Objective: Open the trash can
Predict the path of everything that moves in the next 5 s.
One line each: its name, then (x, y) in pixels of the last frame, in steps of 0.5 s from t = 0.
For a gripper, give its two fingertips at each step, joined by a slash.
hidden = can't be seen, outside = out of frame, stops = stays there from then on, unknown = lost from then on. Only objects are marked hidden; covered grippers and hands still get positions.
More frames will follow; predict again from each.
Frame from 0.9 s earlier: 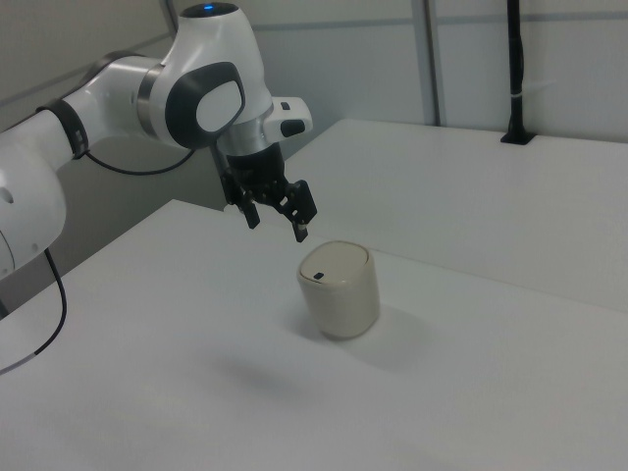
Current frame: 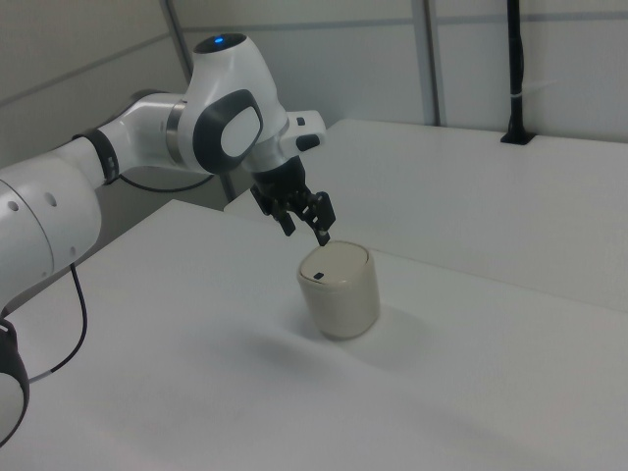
beige trash can lid: (335, 262) (335, 262) (335, 262) (335, 262) (335, 263) (337, 252) (340, 237) (342, 228) stops
gripper: (326, 242)/(292, 232) (314, 252)/(303, 249) (316, 262)/(316, 262) (321, 274)/(321, 274) (324, 276)/(324, 275) (324, 256)/(324, 256) (308, 244)/(298, 241) (311, 249)/(277, 243) (322, 236)/(277, 230) (329, 238)/(283, 230) (329, 238)/(283, 230)

